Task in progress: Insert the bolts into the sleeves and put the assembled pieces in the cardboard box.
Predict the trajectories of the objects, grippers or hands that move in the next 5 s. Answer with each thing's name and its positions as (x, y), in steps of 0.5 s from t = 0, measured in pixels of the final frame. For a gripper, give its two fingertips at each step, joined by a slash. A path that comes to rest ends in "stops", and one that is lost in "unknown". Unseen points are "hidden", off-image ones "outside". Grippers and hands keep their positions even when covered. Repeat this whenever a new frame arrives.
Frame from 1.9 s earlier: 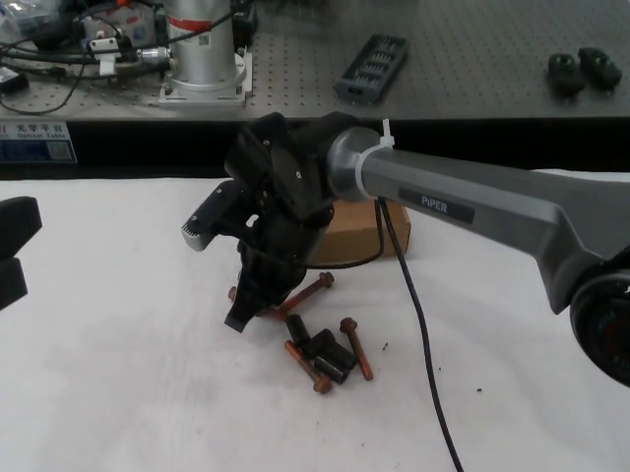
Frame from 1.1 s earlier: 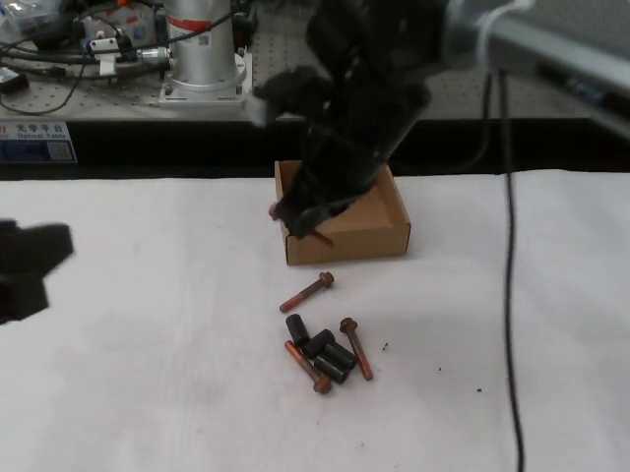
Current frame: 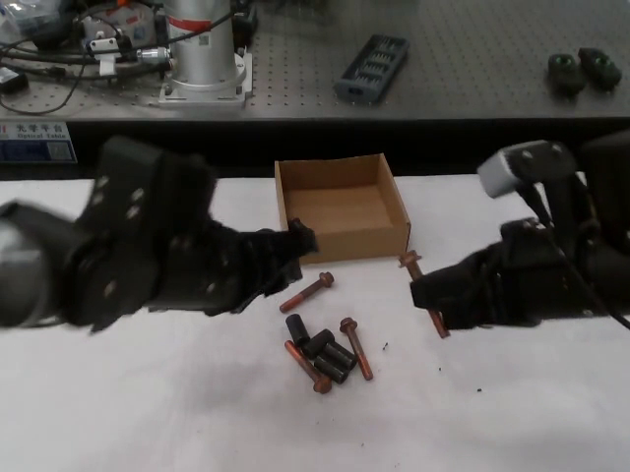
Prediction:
copper bolt: (425, 294) (485, 317) (494, 350) (488, 353) (497, 345) (498, 345) (497, 349) stops
robot's left gripper: (269, 284)/(298, 272) (276, 345)/(304, 331) (298, 339)/(326, 325) (293, 345)/(321, 332) (292, 341)/(317, 330) (297, 326)/(321, 314) (292, 337)/(318, 325) (286, 336)/(312, 324) (287, 337)/(309, 326) (291, 339)/(313, 328) (298, 339)/(312, 331)
robot's right gripper: (433, 291)/(437, 290) (495, 317)/(499, 316) (495, 342)/(499, 341) (493, 339)/(497, 338) (504, 325)/(507, 324) (500, 337)/(503, 336) (502, 336)/(505, 335) (500, 341)/(503, 340) stops

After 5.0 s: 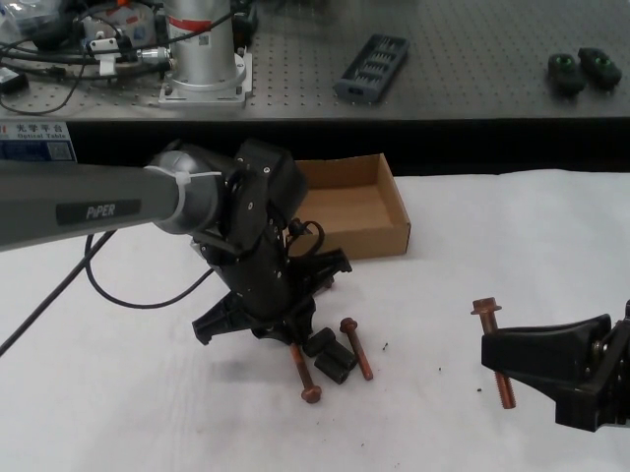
copper bolt: (496, 352) (498, 333) (463, 329) (385, 260) (375, 264) (364, 267) (363, 285) (356, 306) (369, 347) (372, 349) (351, 373)
black sleeve: (297, 328) (315, 327) (252, 277) (241, 296) (286, 325) (331, 354) (339, 385) (354, 408) (358, 418) (369, 438) (383, 460)
robot's left gripper: (298, 339)/(312, 331) (314, 332)/(328, 326) (251, 287)/(266, 283) (239, 302)/(252, 298) (287, 336)/(299, 335) (321, 360)/(334, 366) (333, 386)/(345, 395) (346, 410)/(356, 422) (351, 418)/(360, 431) (362, 439)/(370, 452) (375, 462)/outside
robot's right gripper: (500, 341)/(503, 340) (503, 318)/(506, 317) (465, 321)/(468, 321) (381, 252)/(383, 252) (351, 268)/(351, 270) (365, 264)/(365, 266) (359, 284)/(359, 285) (355, 300)/(354, 302) (367, 341)/(366, 343) (368, 345)/(367, 346) (349, 365)/(348, 366)

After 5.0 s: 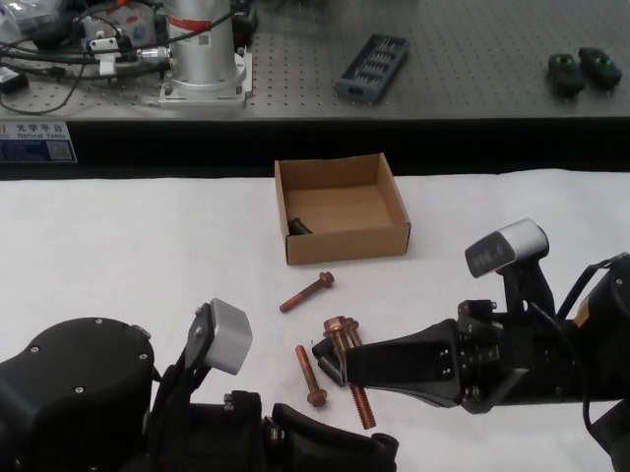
copper bolt: (351, 373) (352, 367) (366, 349) (366, 349) (366, 349) (357, 361) (358, 347) (356, 338) (357, 343) (358, 343) (355, 350)
black sleeve: (383, 460) (378, 449) (372, 428) (375, 432) (375, 432) (375, 436) (374, 415) (372, 396) (370, 392) (368, 390) (360, 379)
robot's left gripper: (375, 462)/outside (371, 451)/(380, 463) (366, 431)/(376, 440) (369, 434)/(378, 443) (368, 433)/(378, 442) (369, 438)/(379, 448) (364, 410)/(375, 415) (359, 391)/(370, 390) (359, 386)/(370, 390) (357, 382)/(370, 394) (352, 376)/(364, 387)
robot's right gripper: (349, 365)/(348, 366) (349, 361)/(348, 362) (364, 345)/(363, 346) (364, 345)/(363, 346) (364, 344)/(363, 346) (353, 356)/(352, 357) (351, 346)/(350, 347) (350, 339)/(349, 340) (351, 346)/(350, 347) (355, 350)/(353, 349) (356, 351)/(348, 345)

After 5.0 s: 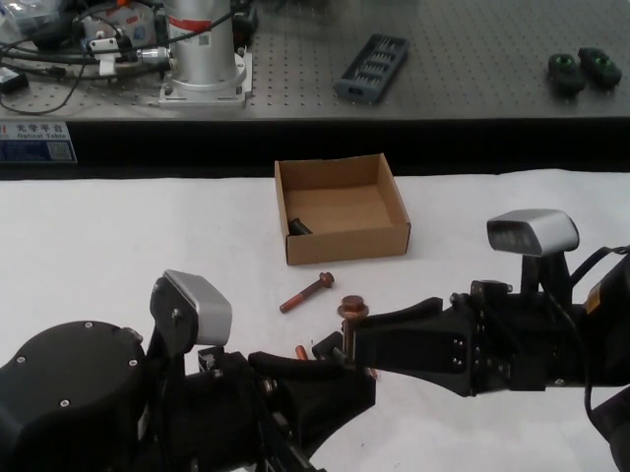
copper bolt: (355, 350) (345, 367) (335, 256) (340, 207) (318, 172) (304, 179) (332, 203) (373, 213) (371, 214) (364, 214) (364, 214)
black sleeve: (360, 379) (345, 358) (335, 248) (340, 201) (319, 167) (306, 174) (333, 198) (371, 210) (369, 211) (362, 212) (362, 212)
robot's left gripper: (352, 376)/(364, 387) (338, 358)/(351, 368) (332, 247)/(344, 255) (339, 196)/(350, 201) (311, 165)/(322, 170) (307, 162)/(317, 167) (302, 188)/(324, 199) (293, 224)/(311, 239) (304, 257)/(320, 276) (305, 279)/(321, 298) (315, 291)/(323, 301)
robot's right gripper: (356, 351)/(348, 345) (370, 302)/(376, 303) (421, 248)/(425, 249) (432, 364)/(440, 358) outside/(408, 463) outside outside outside (478, 295)/(494, 299) (509, 287)/(524, 293) (504, 290)/(519, 296)

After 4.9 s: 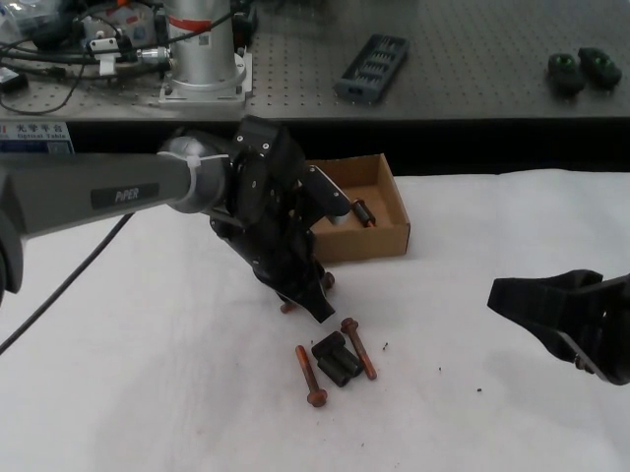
copper bolt: (308, 292) (309, 294) (310, 231) (310, 169) (239, 178) (184, 237) (181, 275) (181, 273) (180, 270) (178, 265) (171, 253)
copper bolt: (310, 377) (310, 377) (310, 377) (310, 377) (310, 377) (310, 377) (307, 377) (306, 378) (295, 379) (287, 381) (286, 381)
black sleeve: (348, 361) (348, 361) (348, 361) (348, 361) (348, 361) (348, 361) (339, 365) (335, 367) (330, 372) (331, 373) (346, 362)
black sleeve: (334, 371) (334, 371) (334, 371) (334, 371) (334, 371) (334, 371) (324, 374) (321, 376) (312, 379) (306, 382) (306, 382)
robot's left gripper: (315, 288)/(324, 300) (311, 296)/(319, 307) (315, 298)/(319, 303) (317, 171)/(323, 174) (214, 204)/(221, 203) (182, 257)/(189, 257) (179, 276)/(186, 277) (179, 274)/(185, 275) (176, 269)/(183, 270) (176, 268)/(182, 268) (167, 253)/(174, 253)
robot's right gripper: (505, 290)/(520, 296) (504, 290)/(519, 296) (498, 294)/(513, 300) (466, 364)/(482, 366) (401, 336)/(417, 333) (368, 341)/(381, 334) (355, 366)/(370, 357) (339, 347)/(354, 337) (321, 370)/(337, 360) (328, 371)/(344, 361) (342, 368)/(352, 363)

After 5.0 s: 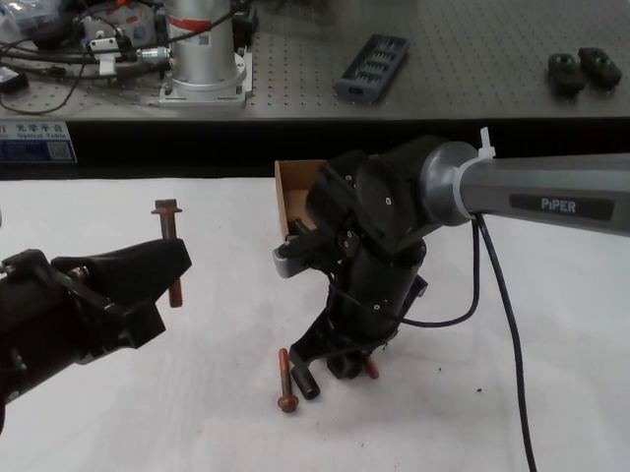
copper bolt: (171, 253) (162, 249) (211, 246) (341, 265) (391, 271) (387, 267) (383, 263) (389, 266) (398, 264) stops
black sleeve: (346, 362) (340, 352) (362, 324) (375, 359) (384, 365) (402, 336) (397, 336) (395, 340) (395, 340) (396, 336) (398, 333)
robot's left gripper: (167, 253)/(174, 253) (163, 255)/(169, 253) (208, 254)/(213, 251) (358, 257)/(364, 255) (392, 278)/(397, 276) (389, 274)/(394, 273) (383, 268)/(389, 267) (390, 274)/(395, 272) (397, 270)/(402, 268) (393, 280)/(399, 278) (396, 283)/(401, 281)
robot's right gripper: (342, 368)/(352, 363) (335, 338)/(343, 335) (367, 338)/(374, 336) (379, 347)/(384, 345) (380, 367)/(385, 365) (401, 332)/(406, 331) (396, 336)/(401, 335) (395, 338)/(399, 337) (395, 338)/(399, 337) (395, 340)/(399, 338) (398, 333)/(402, 331)

